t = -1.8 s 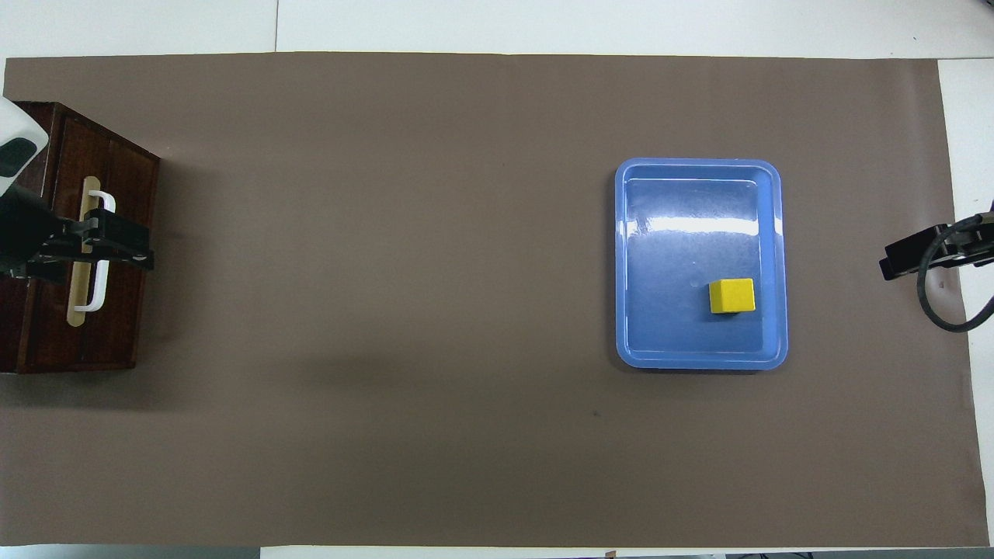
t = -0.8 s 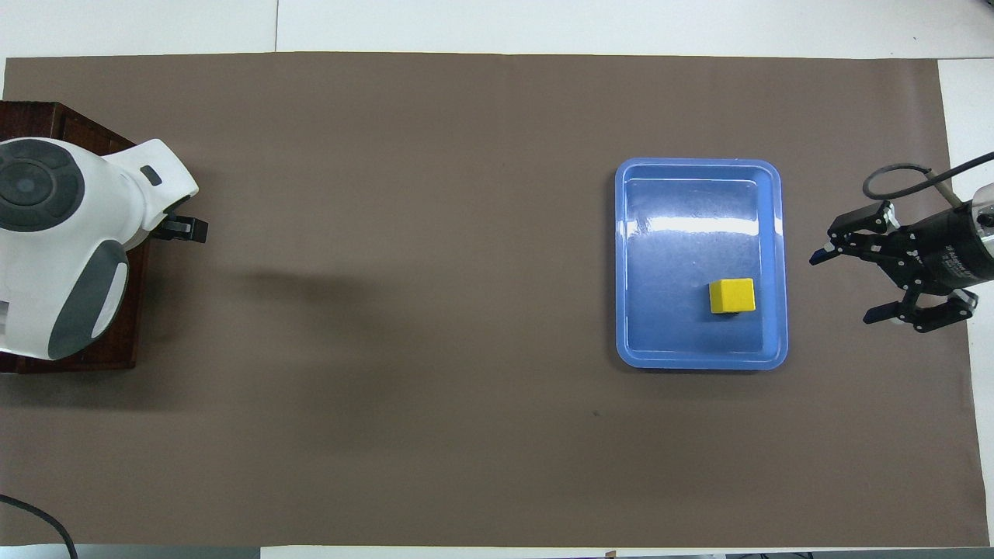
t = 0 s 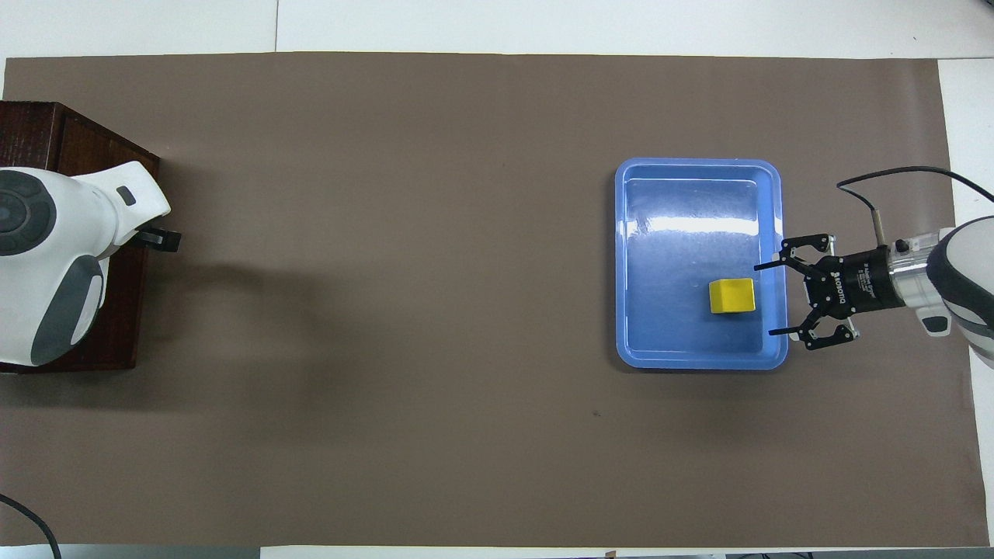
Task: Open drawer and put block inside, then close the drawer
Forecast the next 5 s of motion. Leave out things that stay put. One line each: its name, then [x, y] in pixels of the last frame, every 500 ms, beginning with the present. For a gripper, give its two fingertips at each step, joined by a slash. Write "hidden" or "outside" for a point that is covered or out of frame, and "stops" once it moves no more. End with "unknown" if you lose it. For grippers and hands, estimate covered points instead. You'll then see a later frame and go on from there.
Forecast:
yellow block: [731, 295] [731, 295] [731, 295] [731, 295] [730, 295] [711, 260] [606, 237] [498, 237] [483, 244] stops
wooden drawer with white handle: [12, 244] [47, 244] [112, 244] [121, 244] stops
robot's left gripper: [162, 237]/[93, 221] [219, 236]/[153, 224] [283, 240]/[219, 231] [273, 222]/[204, 217] [263, 197]/[191, 205] [291, 194]/[239, 251] [361, 218]/[327, 286] [359, 204]/[359, 278] [428, 216]/[441, 286] [464, 208]/[475, 278] [475, 227]/[481, 269]
robot's right gripper: [768, 329]/[754, 271] [753, 323]/[738, 268] [749, 319]/[734, 265] [749, 319]/[734, 264] [748, 318]/[734, 266] [736, 285]/[728, 252] [606, 242]/[600, 202] [501, 261]/[496, 220] [493, 264]/[489, 223] stops

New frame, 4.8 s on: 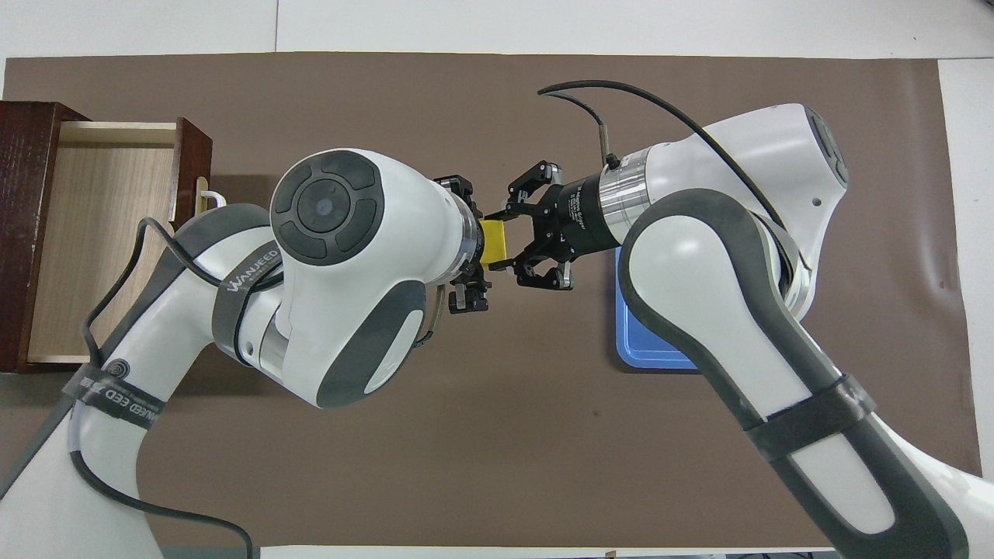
yellow block: [483, 244] [483, 244] [472, 239] [272, 215] [87, 222] [126, 273] [129, 272] [128, 272] [110, 276] [76, 276] hidden
wooden drawer with white handle: [121, 244] [121, 244] [121, 244] [121, 244] [121, 244] [121, 244] [121, 244] [121, 244] [103, 247] [72, 245] [29, 244]
robot's left gripper: [474, 216]/[483, 282] [476, 227]/[481, 268] [464, 221]/[469, 263] [256, 191]/[253, 236] [86, 204]/[84, 246] [130, 256]/[128, 293] [114, 221]/[112, 287] [231, 217]/[215, 281] [180, 211]/[171, 275] [139, 208]/[132, 272] [95, 210]/[91, 274]
robot's right gripper: [493, 265]/[489, 223] [492, 267]/[488, 226] [505, 264]/[503, 200] [548, 249]/[545, 178] [752, 251]/[710, 188] [916, 250]/[833, 240] [988, 246]/[895, 258] [960, 250]/[873, 258] [971, 254]/[882, 261] stops

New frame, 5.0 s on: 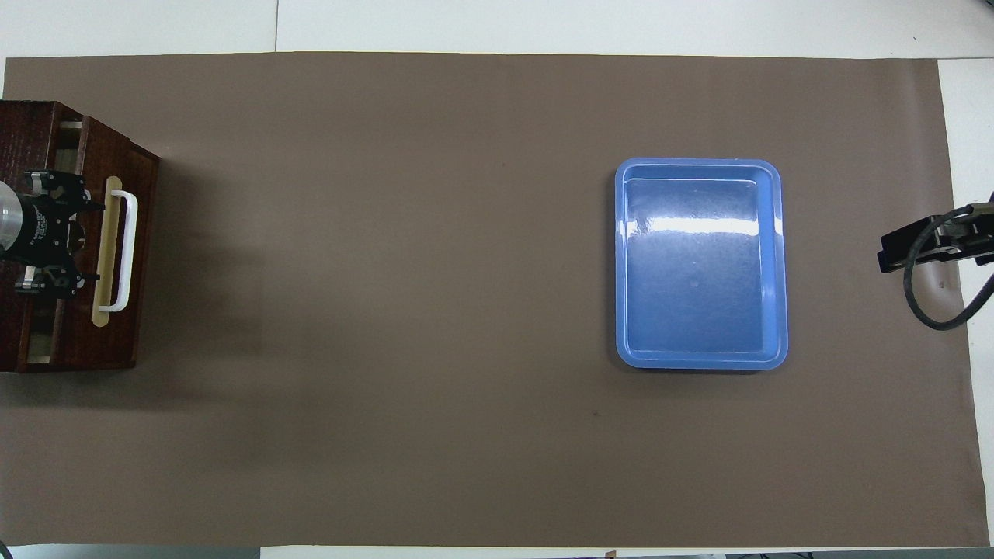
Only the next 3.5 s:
robot's left gripper: [98, 210]/[94, 274] [70, 216]/[69, 280] [96, 203]/[90, 269] [99, 231]/[32, 278] [148, 250]/[68, 275] [148, 251]/[68, 269] [147, 259]/[66, 272] [119, 268]/[37, 276]

